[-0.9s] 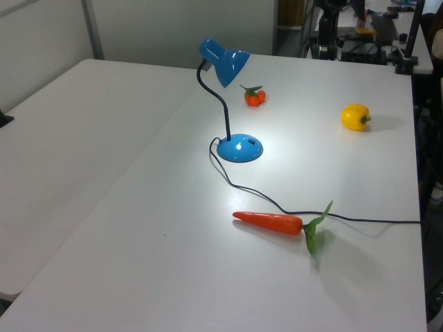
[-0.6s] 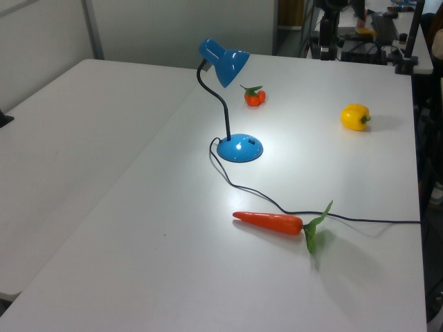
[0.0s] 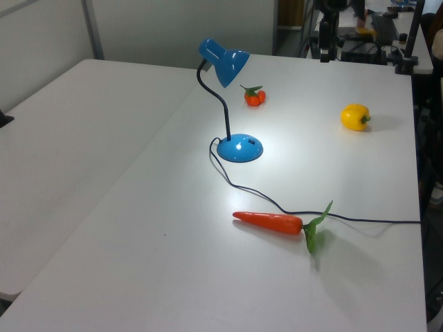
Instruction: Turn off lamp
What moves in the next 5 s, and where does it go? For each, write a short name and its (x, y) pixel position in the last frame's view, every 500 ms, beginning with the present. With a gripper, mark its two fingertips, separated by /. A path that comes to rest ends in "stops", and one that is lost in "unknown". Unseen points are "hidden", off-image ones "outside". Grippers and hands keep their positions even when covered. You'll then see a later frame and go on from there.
gripper: (330, 47)/(325, 61) (329, 54)/(325, 63) (325, 63)/(325, 63) (308, 79)/(308, 80) (290, 108)/(290, 108) (274, 128)/(273, 128) (259, 135)/(259, 136) (253, 139)/(253, 139) (253, 139)/(253, 140) (253, 142)/(253, 142) (261, 148)/(261, 148)

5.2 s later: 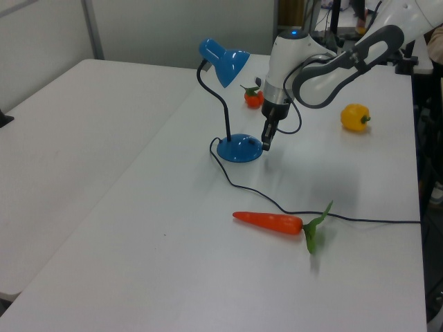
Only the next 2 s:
gripper: (266, 149)/(266, 149) (291, 115)/(291, 115) (311, 70)/(311, 70) (319, 56)/(316, 61) (322, 43)/(315, 58)

